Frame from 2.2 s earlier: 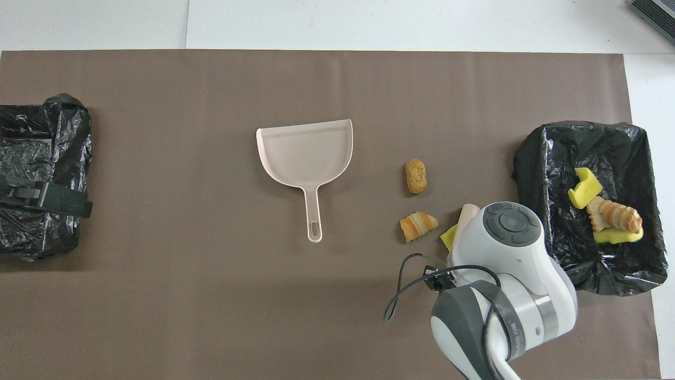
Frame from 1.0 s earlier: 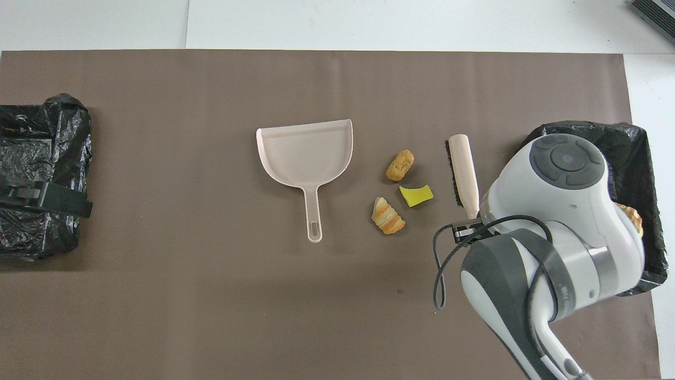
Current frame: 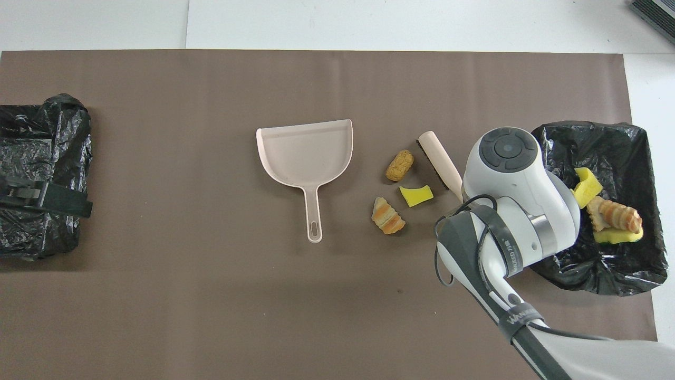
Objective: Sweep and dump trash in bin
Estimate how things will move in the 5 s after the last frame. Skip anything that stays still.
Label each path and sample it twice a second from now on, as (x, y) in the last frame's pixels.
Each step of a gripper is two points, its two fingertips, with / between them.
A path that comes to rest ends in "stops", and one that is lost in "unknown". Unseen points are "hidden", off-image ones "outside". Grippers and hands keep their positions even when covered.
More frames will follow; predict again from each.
beige hand brush: (457, 188) (466, 188) (471, 189) (472, 189) (472, 189) (473, 189) (477, 190) stops
brown bread nugget: (400, 165) (391, 173) stops
robot's left gripper: (84, 208)/(18, 201) (84, 208)/(18, 201) (83, 208)/(18, 201) (83, 208)/(18, 201) (83, 208)/(18, 201) (83, 208)/(18, 202) (113, 199)/(50, 193) (234, 185)/(184, 182) (310, 189)/(269, 190) (319, 199)/(279, 199) (317, 203)/(294, 202)
robot's right gripper: (469, 219)/(460, 225) (486, 217)/(476, 222) (492, 217)/(481, 221) (494, 217)/(483, 221) (494, 217)/(483, 221) (497, 217)/(486, 221) (499, 217)/(488, 221) (496, 223)/(486, 227) stops

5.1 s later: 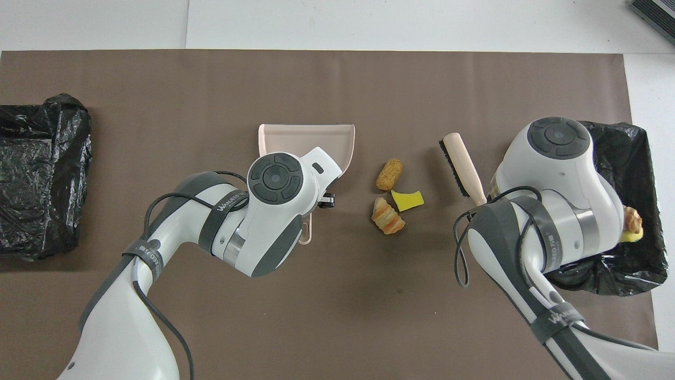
beige dustpan: (306, 167) (304, 171) (297, 192) (307, 216) (310, 219) (303, 212) (296, 204) (292, 202) (290, 204) (258, 198) (159, 179)
beige hand brush: (476, 194) (473, 197) (456, 216) (418, 223) (372, 232) (386, 214) (395, 199) (366, 199) (346, 205) (375, 199) (447, 200)
brown bread nugget: (389, 174) (389, 174) (389, 174) (389, 174) (354, 171) (349, 171) (344, 173) (334, 177) (291, 173) (258, 180) (162, 159)
striped croissant piece: (387, 216) (387, 216) (387, 216) (381, 219) (338, 230) (309, 227) (300, 220) (296, 218) (293, 220) (262, 216) (164, 200)
yellow sponge scrap: (407, 199) (407, 199) (407, 199) (394, 199) (341, 211) (321, 206) (312, 197) (308, 195) (298, 195) (275, 190) (181, 171)
robot's left gripper: (313, 202)/(298, 202) (290, 211)/(277, 206) (263, 228)/(254, 217) (261, 241)/(256, 228) (265, 245)/(260, 232) (260, 238)/(255, 225) (247, 228)/(242, 215) (246, 228)/(241, 215) (244, 227)/(240, 214) (219, 216)/(217, 203) (98, 192)/(96, 177)
robot's right gripper: (496, 222)/(485, 226) (492, 226)/(481, 229) (464, 253)/(453, 254) (432, 258)/(422, 259) (376, 274)/(365, 276) (407, 254)/(396, 256) (437, 207)/(428, 212) (390, 225)/(380, 230) (355, 244)/(344, 247) (388, 240)/(376, 241) (464, 238)/(451, 237)

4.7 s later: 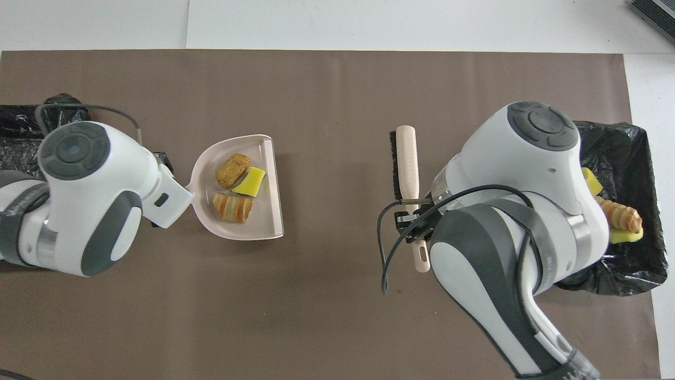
beige dustpan: (228, 190) (92, 169) (1, 166) hidden hidden hidden (47, 153) (216, 157) (297, 156) (336, 162) (352, 164)
beige hand brush: (410, 192) (482, 208) (421, 244) (371, 280) (366, 295) (362, 305) stops
brown bread nugget: (232, 170) (94, 149) (1, 144) hidden (20, 166) (25, 165) hidden hidden (26, 165) stops
striped croissant piece: (232, 208) (97, 192) (1, 191) hidden (6, 204) stops
yellow sponge scrap: (249, 182) (114, 162) (8, 160) hidden (35, 192) (32, 210) hidden (35, 197) stops
robot's left gripper: (175, 202)/(174, 188) (22, 189)/(20, 173) outside outside outside outside outside (183, 194)/(170, 184) (288, 188)/(275, 185) (343, 197)/(330, 194) (357, 196)/(333, 194)
robot's right gripper: (419, 238)/(406, 238) (490, 251)/(477, 250) (435, 291)/(422, 292) (381, 328)/(369, 329) (375, 339)/(363, 340) (369, 349)/(358, 349) (371, 345)/(355, 346) (379, 342)/(346, 343) (403, 292)/(362, 291) (449, 243)/(406, 239) (489, 212)/(444, 207)

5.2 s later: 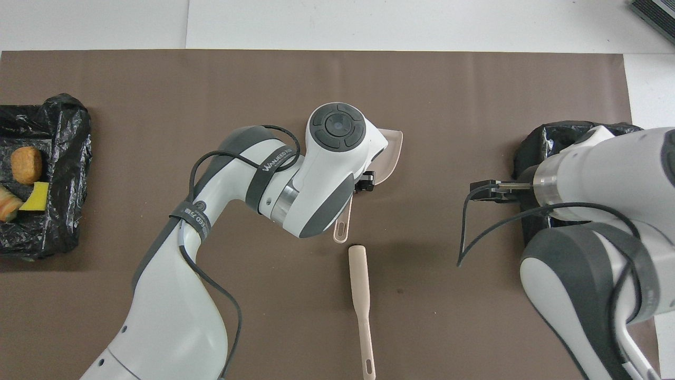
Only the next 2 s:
robot's left gripper: (354, 188)/(319, 185) (258, 164)/(209, 162) (106, 190)/(42, 178) (69, 195)/outside (56, 193)/outside
robot's right gripper: (521, 198)/(475, 195) (622, 188)/(568, 182) outside/(642, 194) outside/(637, 194) outside/(630, 205)

